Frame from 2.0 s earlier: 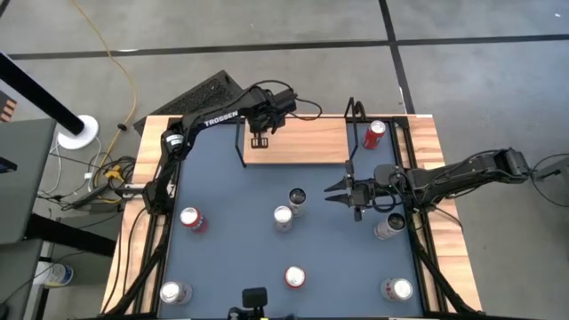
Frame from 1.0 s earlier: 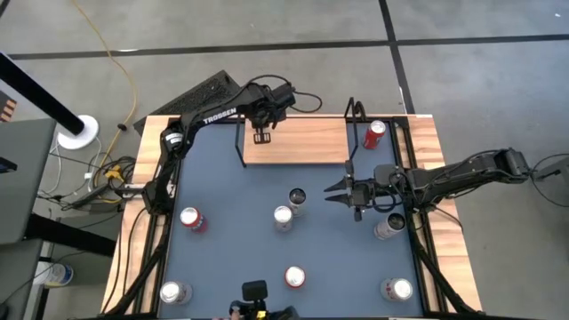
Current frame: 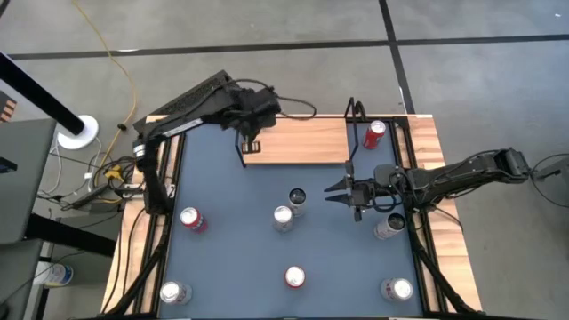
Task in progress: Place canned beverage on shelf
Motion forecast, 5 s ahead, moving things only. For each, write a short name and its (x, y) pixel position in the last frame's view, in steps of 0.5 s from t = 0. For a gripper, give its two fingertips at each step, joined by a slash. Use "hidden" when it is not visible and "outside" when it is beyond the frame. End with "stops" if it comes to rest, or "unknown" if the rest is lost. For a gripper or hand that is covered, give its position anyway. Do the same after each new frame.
robot's left gripper: (255, 125)/(255, 125) (245, 151)/(245, 151) (240, 159)/(240, 159) (234, 178)/(234, 178) (235, 181)/(235, 181) stops
robot's right gripper: (325, 198)/(324, 191) (325, 199)/(324, 192) (325, 201)/(324, 194) (330, 189)/(329, 181) (317, 176)/(318, 169) (372, 102)/(378, 99) (368, 110)/(381, 106) (369, 121)/(382, 116) (370, 126)/(383, 121) stops

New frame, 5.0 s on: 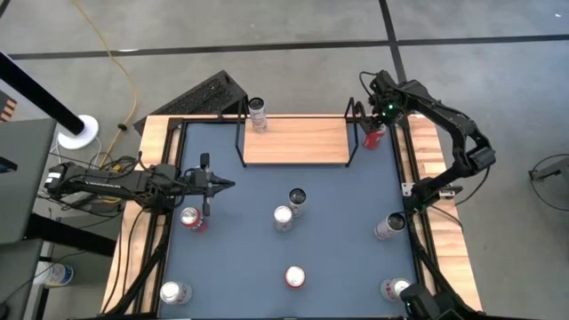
red soda can: (374, 135) (374, 135) (374, 135) (375, 129) (362, 113) (332, 118) (312, 121) (308, 123) (304, 125) stops
robot's right gripper: (371, 129)/(383, 124) (371, 132)/(383, 127) (372, 131)/(381, 127) (374, 123)/(382, 119) (369, 97)/(379, 92) (330, 108)/(338, 102) (308, 116)/(315, 110) (301, 120)/(308, 114) (300, 120)/(309, 111) (303, 109)/(312, 100) (316, 115)/(318, 111)

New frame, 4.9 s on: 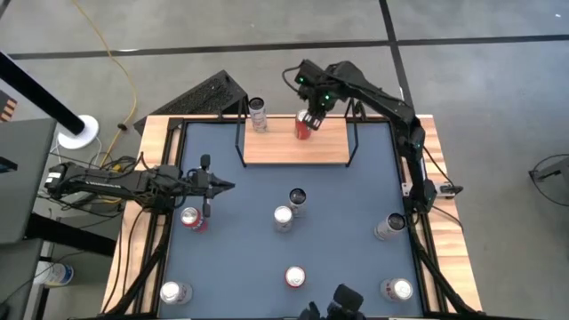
red soda can: (303, 124) (303, 124) (303, 124) (301, 124) (298, 123) (294, 122) (293, 121) (293, 120) stops
robot's right gripper: (316, 114)/(321, 106) (324, 117)/(324, 117) (321, 123)/(321, 123) (314, 129)/(314, 129) (304, 126)/(304, 126) (299, 131)/(299, 131) (291, 131)/(291, 131) (284, 130)/(284, 130) (298, 128)/(298, 128) (289, 126)/(289, 126) (288, 121)/(288, 121)

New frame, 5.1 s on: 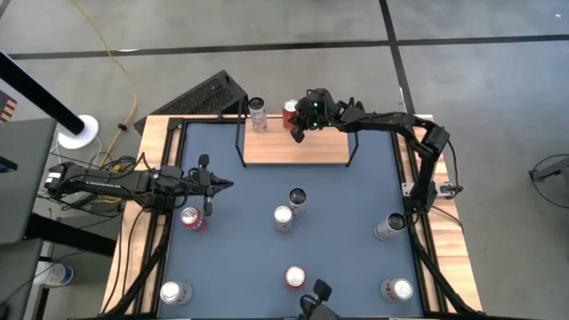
robot's left gripper: (234, 183)/(234, 183) (234, 184)/(234, 184) (233, 188)/(233, 188) (233, 189)/(233, 189) (233, 189)/(233, 189) (242, 188)/(242, 188) (260, 203)/(260, 206) (279, 209)/(274, 226) (285, 203)/(283, 223) (286, 206)/(284, 225) (285, 208)/(284, 224)
robot's right gripper: (288, 121)/(288, 121) (295, 131)/(295, 131) (317, 180)/(317, 180) (337, 254)/(337, 254) (346, 254)/(346, 254) (329, 243)/(329, 243) (340, 242)/(340, 242) stops

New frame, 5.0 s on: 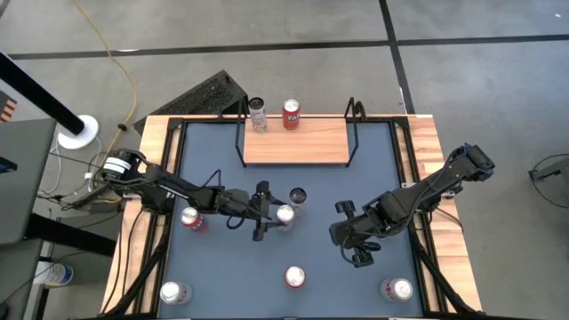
silver soda can: (284, 218) (282, 227) (287, 203) (295, 170) (303, 138) (309, 132) stops
robot's left gripper: (285, 208)/(284, 224) (284, 215)/(282, 230) (282, 215)/(278, 232) (277, 159)/(280, 176) (297, 121)/(304, 134) (309, 114)/(315, 126) (309, 120)/(314, 129) (297, 115)/(302, 126) (253, 142)/(257, 154) (225, 152)/(228, 163) (222, 160)/(226, 170)
robot's right gripper: (338, 242)/(338, 242) (338, 242)/(338, 242) (335, 237)/(335, 237) (333, 223)/(333, 223) (336, 198)/(336, 198) (341, 171)/(341, 171) (341, 171)/(341, 171) (327, 163)/(327, 163) (312, 128)/(314, 121) (305, 125)/(310, 112) (305, 127)/(308, 113)

